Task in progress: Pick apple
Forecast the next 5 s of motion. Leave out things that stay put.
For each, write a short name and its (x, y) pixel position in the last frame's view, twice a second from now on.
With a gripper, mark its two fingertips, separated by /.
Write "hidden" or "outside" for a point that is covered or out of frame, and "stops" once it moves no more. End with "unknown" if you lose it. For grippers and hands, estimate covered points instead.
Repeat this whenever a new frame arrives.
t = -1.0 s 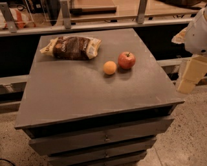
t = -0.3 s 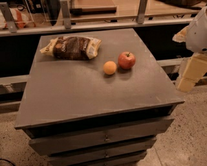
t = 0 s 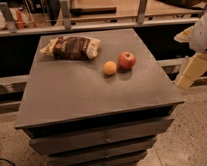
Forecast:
robot gripper: (176, 38)/(178, 89) (178, 44)/(175, 88) (173, 48)/(169, 89) (168, 51)/(163, 87) (164, 50)/(155, 81) (160, 49)/(151, 79) (155, 48)/(146, 77) (148, 47)/(140, 74) (139, 48)/(133, 73) (137, 48)/(131, 73) (134, 48)/(129, 73)

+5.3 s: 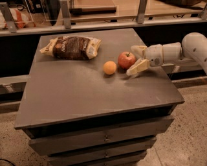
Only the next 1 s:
robot gripper: (132, 48)/(128, 73) (128, 51)/(124, 70) (127, 52)/(122, 67)

